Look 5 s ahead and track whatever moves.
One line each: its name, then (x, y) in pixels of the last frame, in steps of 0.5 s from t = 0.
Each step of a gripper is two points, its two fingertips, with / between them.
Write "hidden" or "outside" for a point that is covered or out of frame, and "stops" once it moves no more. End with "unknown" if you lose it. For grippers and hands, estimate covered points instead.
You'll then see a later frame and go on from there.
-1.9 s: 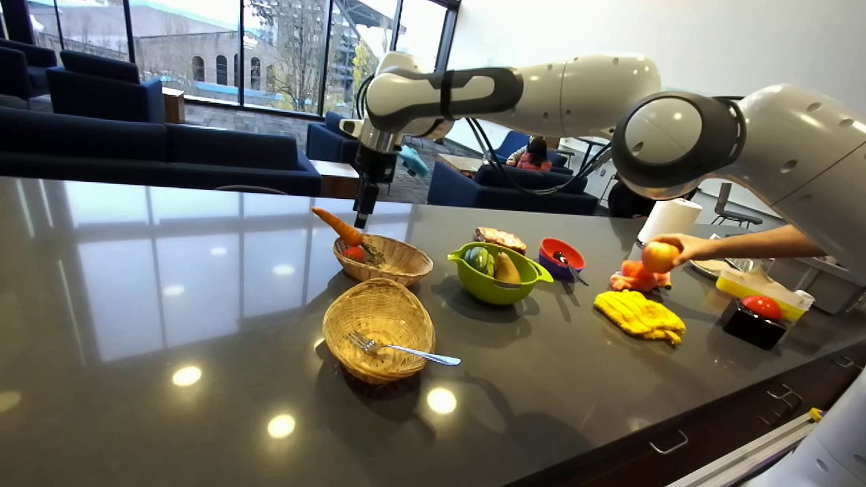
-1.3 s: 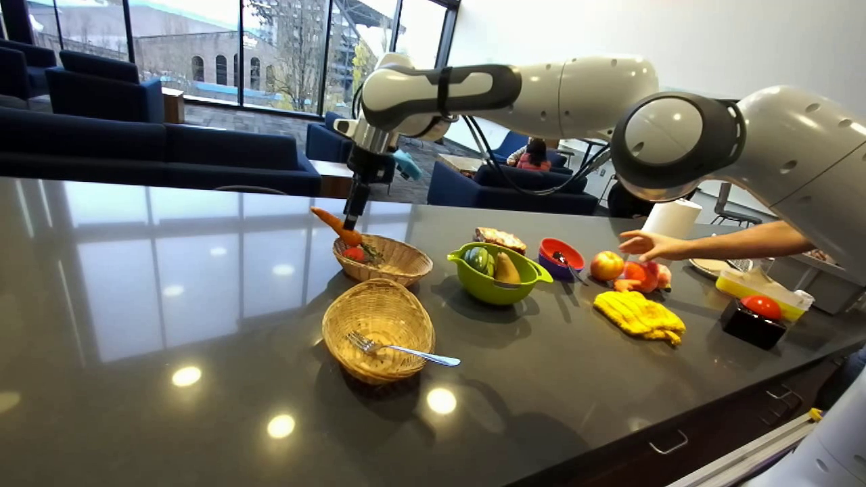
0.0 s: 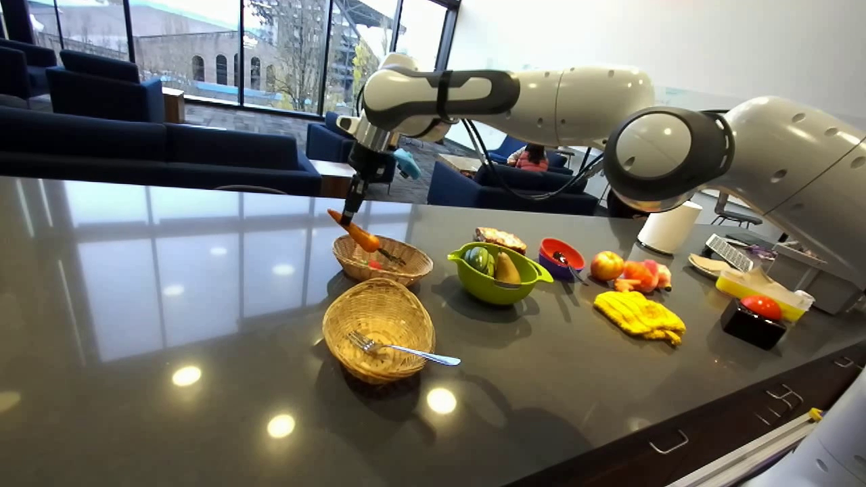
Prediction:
orange carrot: (361, 237) (365, 216) (379, 193) (402, 186) (428, 185) (447, 194) (467, 206) (491, 227) (494, 237) stops
gripper: (345, 219)/(345, 223) (349, 198)/(348, 202) (364, 174)/(362, 178) (387, 162)/(384, 166) (415, 169)/(411, 171) (435, 177)/(431, 179) (456, 190)/(452, 192) (481, 210)/(477, 212) (489, 215)/(479, 221) (484, 206)/(469, 215) (461, 201)/(448, 212)

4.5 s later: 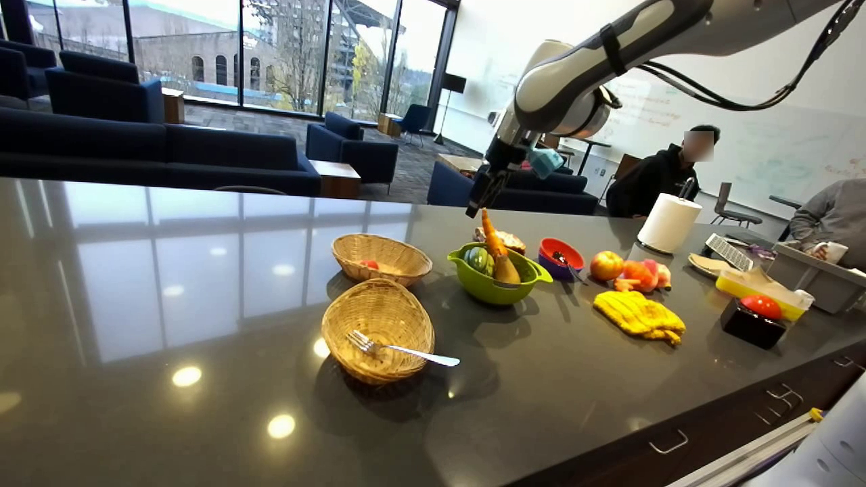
gripper: (485, 206)/(471, 216) (462, 201)/(449, 212) (437, 203)/(424, 213) (417, 210)/(399, 218) (413, 223)/(388, 229) (408, 235)/(378, 239) (394, 242)/(361, 244) (390, 253)/(354, 254) (386, 262)/(349, 262) (379, 266)/(352, 265) (378, 262)/(357, 261)

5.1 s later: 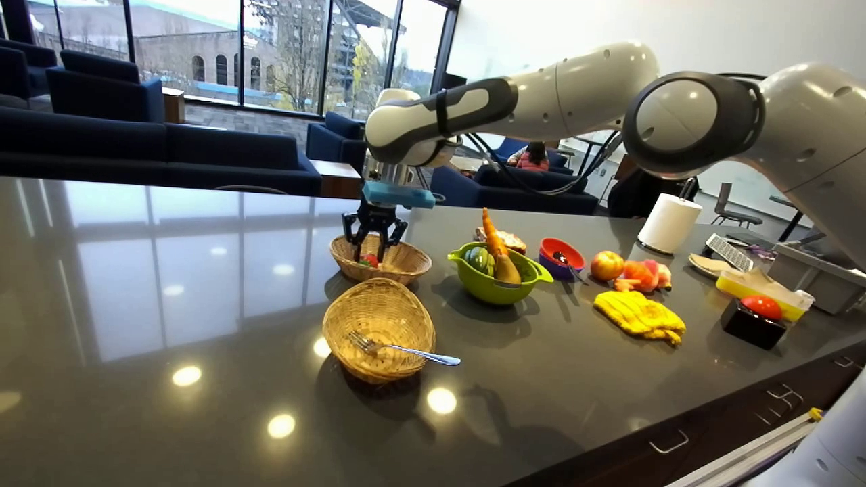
red strawberry: (369, 261) (371, 244) (379, 226) (408, 215) (437, 215) (460, 224) (480, 235) (491, 240) (502, 254) stops
gripper: (378, 261)/(358, 260) (378, 246)/(357, 245) (388, 223)/(369, 223) (415, 211)/(397, 211) (444, 211)/(428, 212) (467, 221)/(451, 222) (487, 231)/(471, 233) (498, 234)/(481, 236) (514, 228)/(486, 230) (531, 227)/(503, 229) (546, 226)/(517, 227)

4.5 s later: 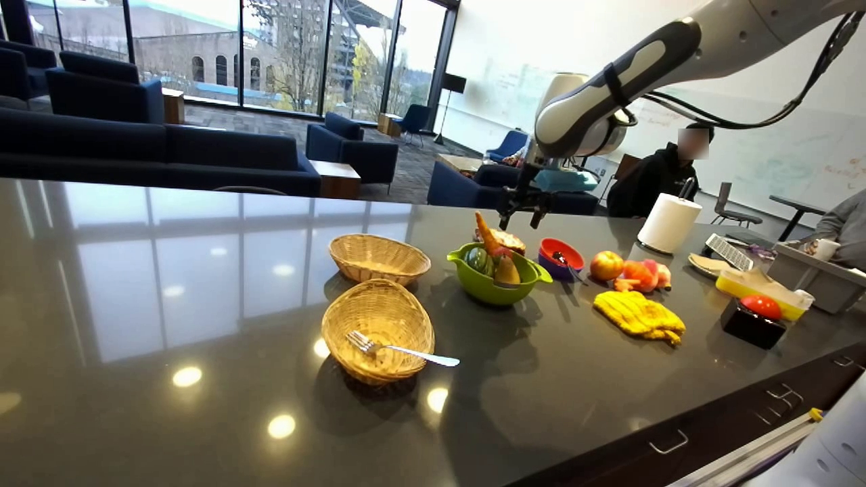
gripper: (532, 227)/(504, 229) (547, 226)/(518, 227) (557, 227)/(526, 226) (565, 223)/(533, 220) (580, 214)/(548, 210) (587, 211)/(555, 207) (587, 202)/(554, 198) (580, 202)/(548, 198) (581, 205)/(548, 201) (581, 205)/(548, 201) (591, 198)/(559, 193)

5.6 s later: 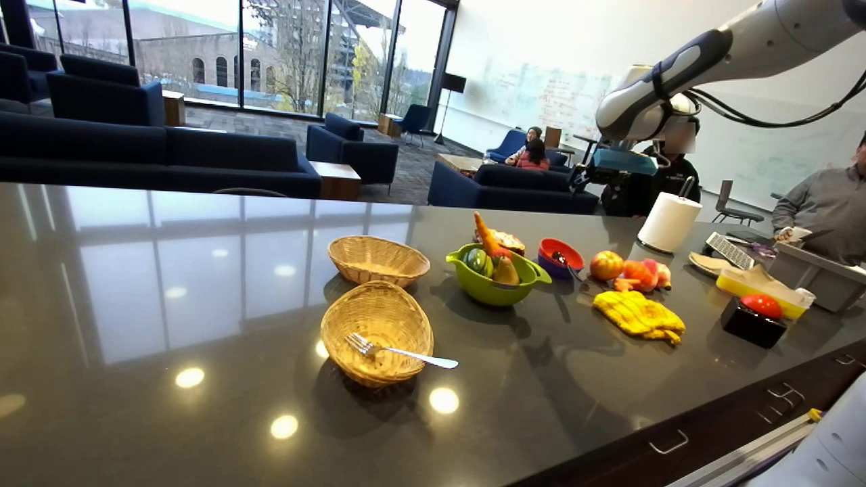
gripper: (605, 204)/(574, 199) (617, 215)/(586, 210) (627, 228)/(595, 223) (633, 238)/(601, 233) (630, 248)/(598, 243) (629, 256)/(598, 251) (630, 258)/(600, 255) stops

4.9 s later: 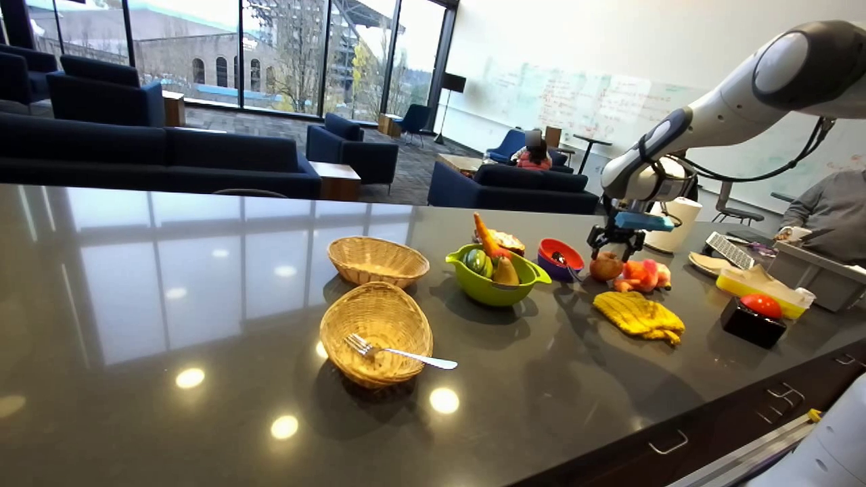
red-yellow apple: (608, 266) (608, 266) (608, 266) (608, 266) (608, 266) (600, 263) (595, 255) (594, 245) (590, 239) (581, 237) (568, 237)
gripper: (625, 261)/(596, 259) (624, 262)/(596, 259) (624, 262)/(596, 260) (624, 262)/(596, 260) (623, 262)/(596, 260) (617, 260)/(590, 258) (611, 252)/(584, 251) (614, 241)/(587, 239) (607, 233)/(580, 233) (599, 230)/(572, 231) (581, 229)/(554, 232)

